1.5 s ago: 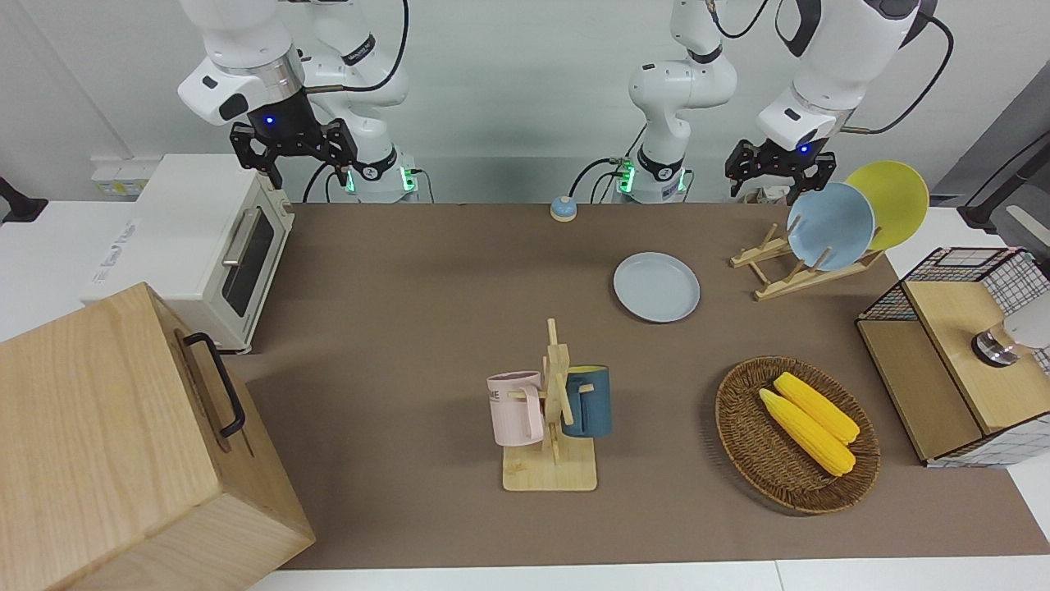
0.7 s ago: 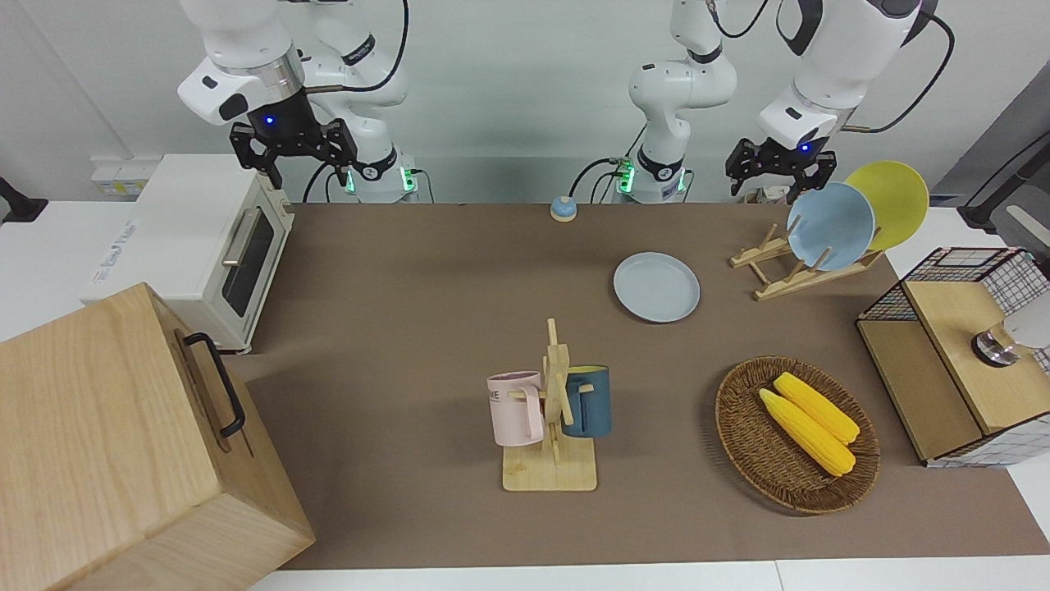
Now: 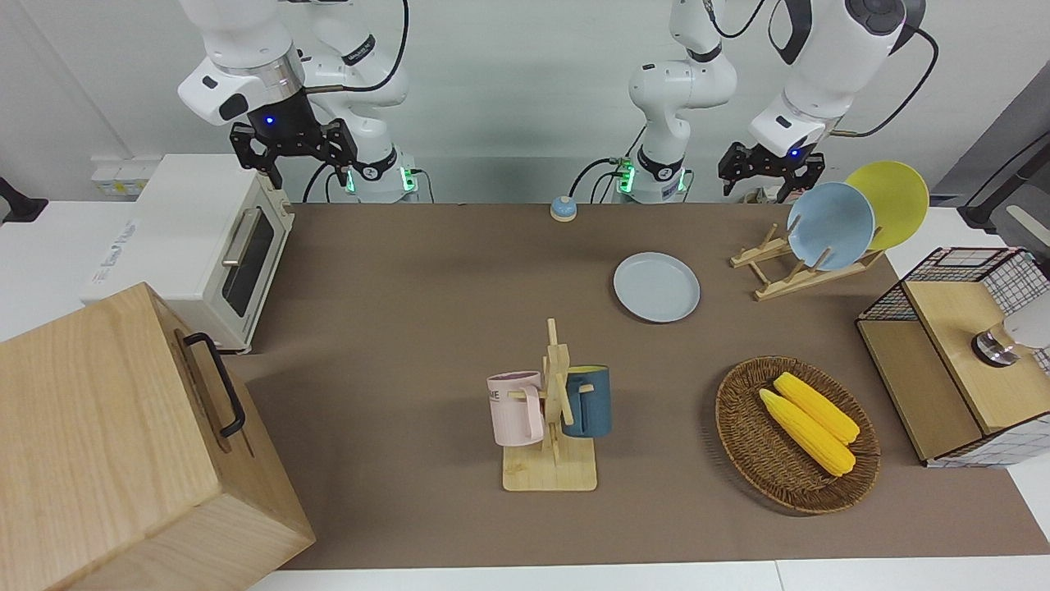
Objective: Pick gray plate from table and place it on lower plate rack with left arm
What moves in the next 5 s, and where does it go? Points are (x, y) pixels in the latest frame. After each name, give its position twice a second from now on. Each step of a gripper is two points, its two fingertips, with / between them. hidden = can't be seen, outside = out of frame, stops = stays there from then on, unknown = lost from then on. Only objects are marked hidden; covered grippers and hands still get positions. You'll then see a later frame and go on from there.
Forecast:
right gripper: (725, 195)/(781, 202) (713, 211)/(766, 217) (701, 227)/(750, 232) (688, 245)/(735, 250) (684, 253)/(730, 257) (672, 273)/(715, 278) (669, 280)/(711, 284) (674, 284)/(699, 287) (682, 285)/(687, 287) (682, 284)/(687, 286) (691, 274)/(696, 277)

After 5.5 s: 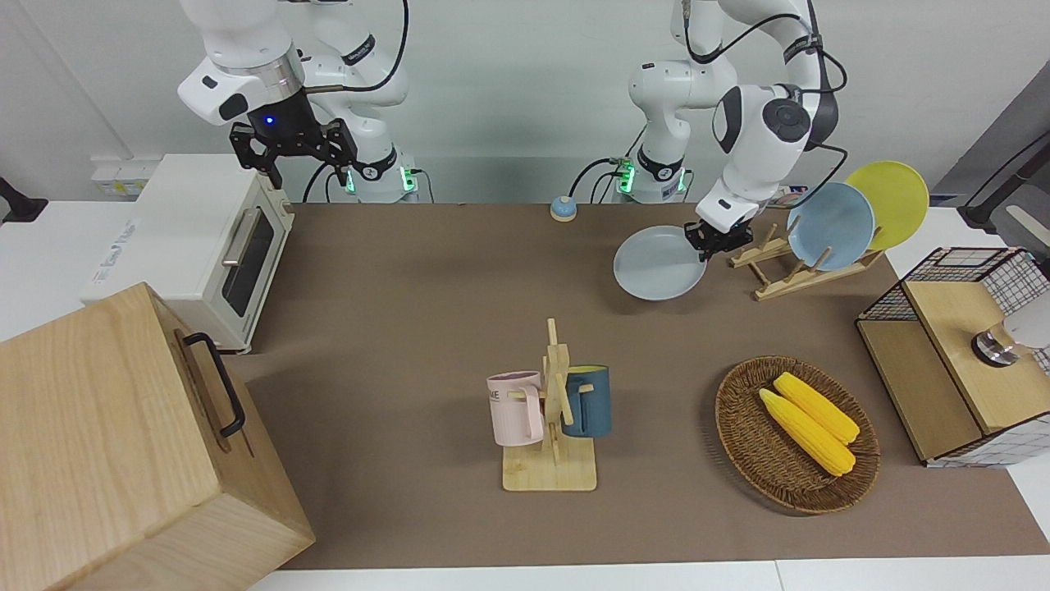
gray plate: (660, 263) (672, 237) (676, 225) (716, 204) (751, 205) (791, 197) (807, 194) (808, 207) (810, 221) (808, 229) (801, 234)
right gripper: (701, 256)/(705, 259) (714, 229)/(721, 232) (720, 217)/(727, 220) (762, 191)/(768, 193) (794, 182)/(801, 184) (817, 166)/(822, 165) (823, 158)/(828, 157) (820, 172)/(825, 169) (811, 189)/(816, 184) (803, 199)/(808, 194) (795, 204)/(800, 199)

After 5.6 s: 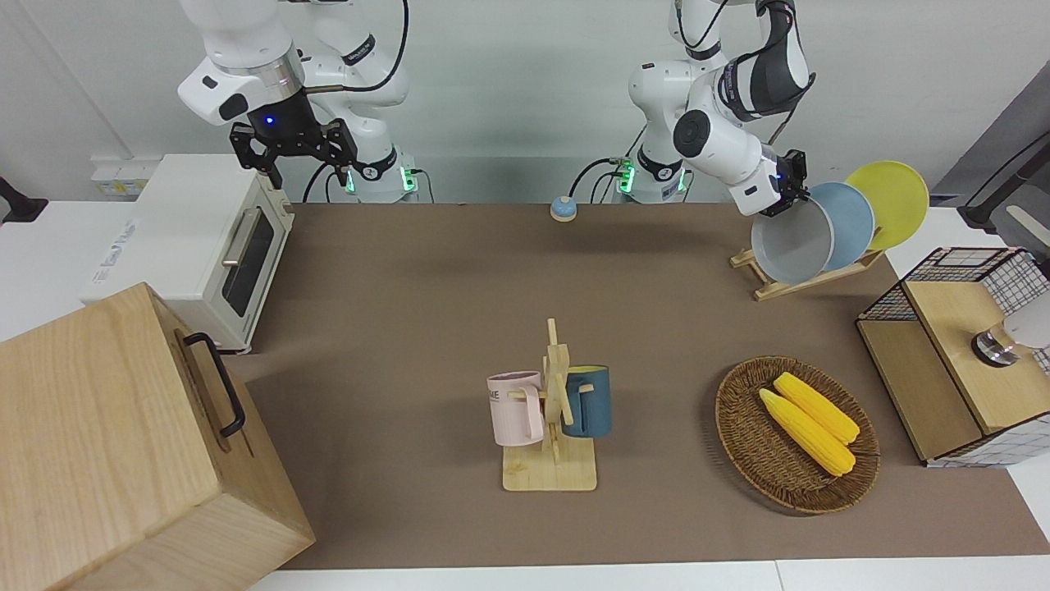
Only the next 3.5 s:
right gripper: (786, 210)/(791, 205) (779, 212)/(784, 207) (768, 222)/(774, 217) (763, 229)/(781, 210) (758, 237)/(788, 203) (744, 232)/(783, 201) (723, 220)/(769, 201) (702, 208)/(756, 202)

